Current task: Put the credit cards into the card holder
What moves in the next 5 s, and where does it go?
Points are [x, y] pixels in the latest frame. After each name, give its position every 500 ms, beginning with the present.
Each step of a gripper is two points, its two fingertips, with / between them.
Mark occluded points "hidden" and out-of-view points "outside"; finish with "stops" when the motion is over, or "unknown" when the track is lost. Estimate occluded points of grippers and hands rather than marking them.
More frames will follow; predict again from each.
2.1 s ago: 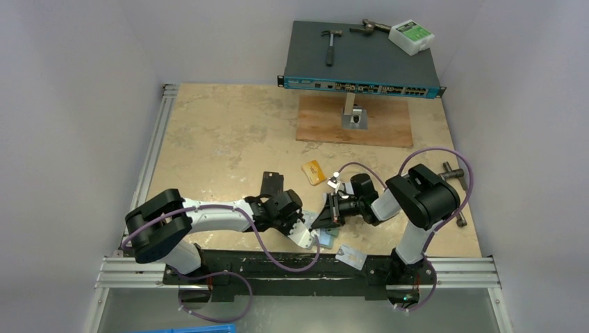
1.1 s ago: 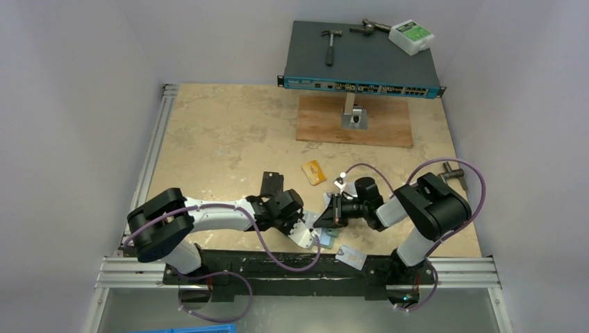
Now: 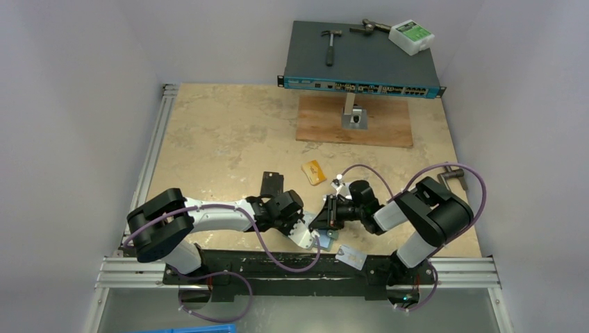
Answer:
robot's left gripper: [289, 216]/[288, 216] [289, 215]/[288, 216] [289, 215]/[288, 216] [289, 216]/[288, 216] [289, 216]/[288, 217] [289, 216]/[288, 217] [288, 216]/[288, 217] [286, 214]/[286, 215] [283, 217]/[282, 217] [282, 224]/[281, 225] [282, 229]/[281, 229]

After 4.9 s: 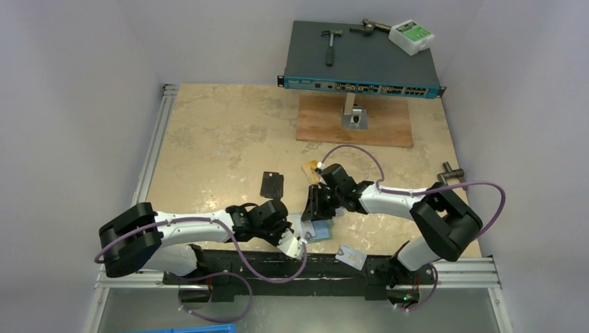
robot's left gripper: [282, 228]/[281, 229] [285, 227]/[285, 228] [286, 226]/[286, 226] [287, 225]/[286, 226] [287, 225]/[286, 226] [287, 224]/[286, 225] [286, 224]/[286, 224] [286, 223]/[286, 224] [286, 223]/[286, 223] [279, 209]/[277, 217] [268, 185]/[270, 212]
robot's right gripper: [302, 218]/[308, 219] [303, 222]/[312, 222] [307, 223]/[319, 224] [305, 228]/[316, 229] [302, 230]/[313, 231] [296, 231]/[307, 230] [297, 226]/[308, 225] [297, 226]/[307, 226] [301, 225]/[313, 224] [305, 207]/[321, 208] [323, 213]/[345, 216]

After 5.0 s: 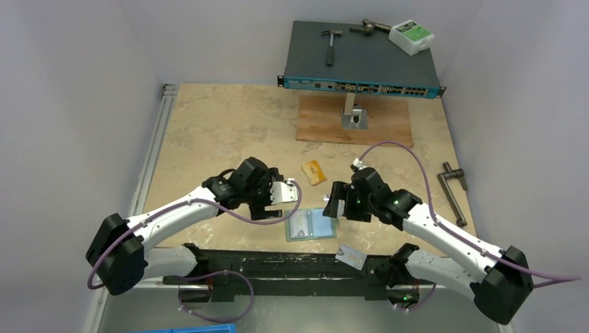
green card holder with blue sleeves: [310, 224] [310, 224] [310, 224] [310, 224] [310, 224] [306, 223] [306, 223] [306, 223] [306, 223] [306, 222] [299, 220]
robot's left gripper: [268, 184]/[270, 212] [271, 192]/[274, 219] [274, 191]/[277, 217] [273, 192]/[276, 217] [273, 193]/[275, 217] [271, 194]/[273, 219] [275, 201]/[272, 225] [287, 201]/[280, 222] [288, 203]/[282, 220] [291, 198]/[287, 215] [298, 191]/[297, 207]
robot's right gripper: [324, 213]/[346, 216] [323, 223]/[342, 228] [330, 217]/[345, 221] [324, 222]/[341, 224] [330, 218]/[338, 219] [332, 214]/[335, 214] [330, 212]/[332, 212] [331, 215]/[333, 215] [329, 218]/[331, 218] [323, 219]/[325, 219] [307, 218]/[309, 218]

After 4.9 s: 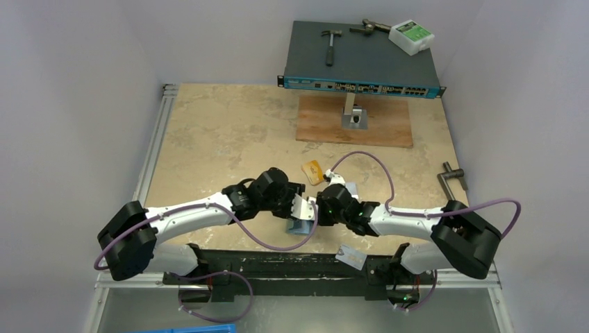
robot's left gripper: [298, 191]/[296, 207] [303, 196]/[301, 212] [304, 184]/[305, 201] [299, 197]/[300, 210] [300, 198]/[301, 213] [283, 160]/[292, 187] [272, 188]/[274, 215] [289, 201]/[281, 222] [294, 216]/[288, 226] [296, 228]/[293, 231] [298, 227]/[298, 227]
robot's right gripper: [308, 217]/[310, 217] [307, 219]/[308, 219] [310, 222]/[316, 223] [312, 223]/[318, 223] [311, 220]/[323, 222] [311, 218]/[324, 220] [312, 214]/[325, 217] [307, 212]/[319, 215] [310, 214]/[321, 217] [314, 215]/[326, 217] [319, 218]/[331, 220]

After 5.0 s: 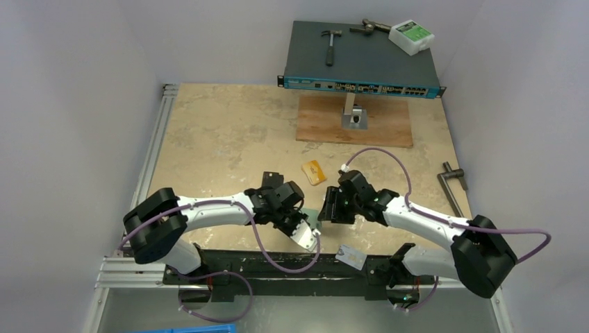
robot's left gripper: [299, 226]/[299, 227] [297, 224]/[295, 226] [295, 233]/[291, 238] [296, 233]/[292, 238] stops
robot's right gripper: [319, 218]/[331, 220] [316, 218]/[327, 219] [314, 223]/[324, 224] [321, 224]/[324, 224] [325, 224]/[326, 224] [317, 221]/[318, 221] [312, 220]/[313, 220] stops

